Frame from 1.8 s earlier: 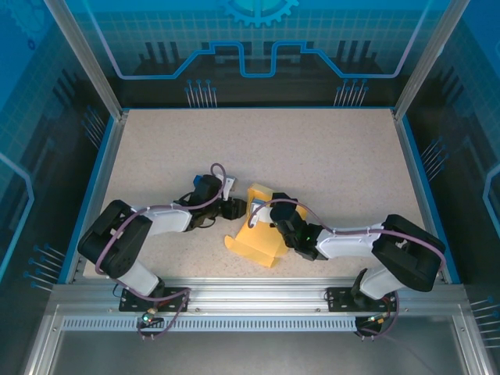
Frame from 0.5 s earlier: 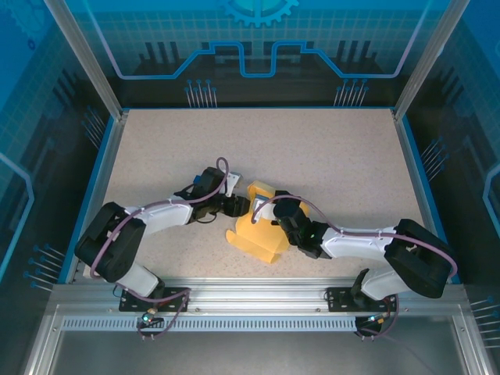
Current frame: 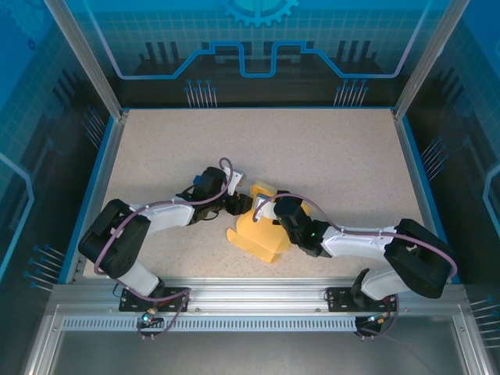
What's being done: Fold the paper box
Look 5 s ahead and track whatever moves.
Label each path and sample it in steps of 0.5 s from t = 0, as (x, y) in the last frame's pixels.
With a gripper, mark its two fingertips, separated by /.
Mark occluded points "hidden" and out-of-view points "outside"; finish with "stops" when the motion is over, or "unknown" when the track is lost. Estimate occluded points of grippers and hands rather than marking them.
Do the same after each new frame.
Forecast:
yellow paper box: (267, 222) (266, 223) (267, 223) (268, 222) (268, 222) (269, 221) (268, 220) (268, 220) (267, 220) (264, 216) (262, 213)
robot's left gripper: (240, 196)/(251, 201) (238, 192)/(250, 199) (241, 192)/(254, 201) (242, 191)/(256, 202) (245, 189)/(258, 200) (245, 187)/(257, 195) (244, 185)/(255, 193) (244, 185)/(256, 195) (244, 185)/(256, 193) (249, 186)/(254, 190) (249, 185)/(252, 188)

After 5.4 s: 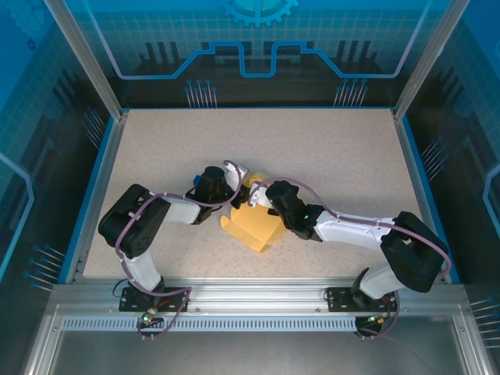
yellow paper box: (262, 213) (264, 211) (266, 212) (266, 212) (266, 213) (266, 214) (266, 214) (265, 213) (265, 213) (263, 212) (265, 200)
robot's left gripper: (249, 185)/(253, 188) (247, 184)/(253, 189) (244, 182)/(256, 191) (245, 181)/(258, 192) (248, 177)/(260, 186) (249, 177)/(259, 185) (248, 180)/(259, 187) (250, 180)/(259, 186) (248, 179)/(260, 185) (252, 179)/(260, 183) (246, 174)/(252, 176)

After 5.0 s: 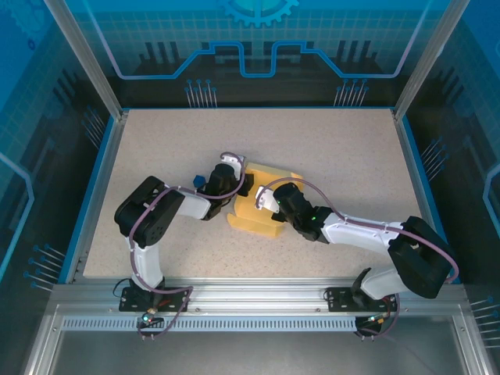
yellow paper box: (265, 199) (264, 203) (264, 206) (265, 207) (263, 208) (262, 209) (261, 209) (260, 208) (259, 207) (257, 209) (255, 212)
robot's left gripper: (245, 174)/(251, 175) (250, 175)/(255, 177) (253, 181)/(257, 183) (253, 182)/(257, 184) (252, 181)/(257, 184) (251, 178)/(260, 183) (249, 175)/(258, 179) (249, 176)/(255, 179) (250, 176)/(254, 177) (249, 175)/(255, 176) (242, 179)/(256, 184)
robot's right gripper: (277, 195)/(277, 194) (278, 192)/(280, 188) (275, 187)/(282, 175) (281, 185)/(284, 178) (282, 182)/(283, 182) (282, 183)/(282, 183) (282, 184)/(282, 184) (280, 185)/(280, 184) stops

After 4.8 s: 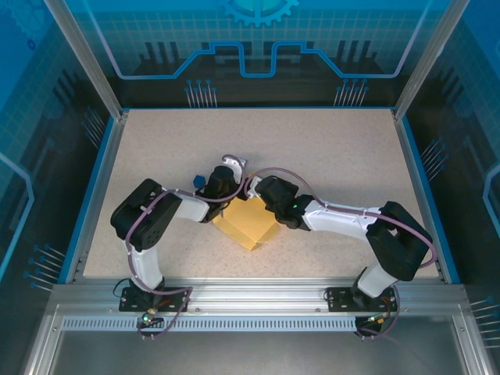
robot's left gripper: (244, 176)/(255, 180) (242, 182)/(256, 188) (241, 189)/(252, 193) (244, 187)/(250, 189) (245, 185)/(250, 186) (245, 181)/(257, 185) (249, 182)/(255, 185) (251, 183)/(253, 184) (249, 182)/(250, 183) (242, 179)/(244, 180) (242, 184)/(244, 184)
robot's right gripper: (279, 186)/(279, 186) (280, 187)/(280, 187) (280, 188)/(280, 188) (280, 186)/(280, 186) (279, 186)/(279, 185) (281, 187)/(281, 187) (281, 188)/(281, 187) (281, 187)/(281, 187) (277, 191)/(283, 181) (282, 190)/(295, 182) (274, 185)/(289, 180)

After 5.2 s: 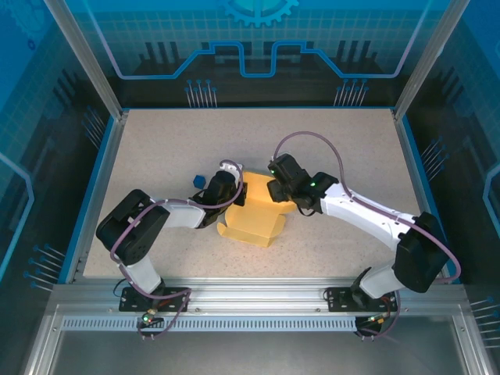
robot's right gripper: (276, 187)/(291, 182) (276, 190)/(291, 186) (265, 188)/(279, 185) (269, 197)/(284, 194) (279, 209)/(295, 206) (281, 208)/(297, 207) (274, 204)/(289, 202) (265, 200)/(279, 198) (265, 202)/(280, 198) (275, 198)/(290, 191) (304, 193)/(318, 191)

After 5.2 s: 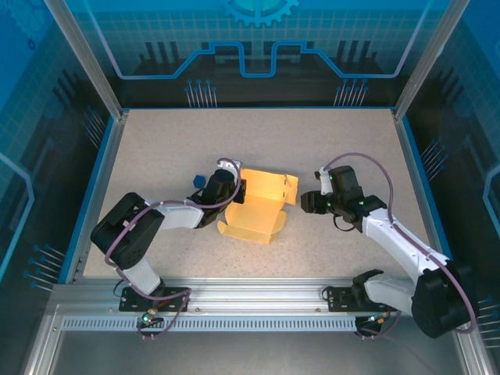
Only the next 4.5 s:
robot's right gripper: (304, 200)/(317, 198) (291, 198)/(301, 196) (281, 195)/(291, 192) (275, 190)/(287, 187) (282, 190)/(292, 186) (276, 193)/(290, 188) (278, 195)/(293, 189) (293, 198)/(307, 193) (286, 198)/(297, 194) (279, 194)/(290, 191)

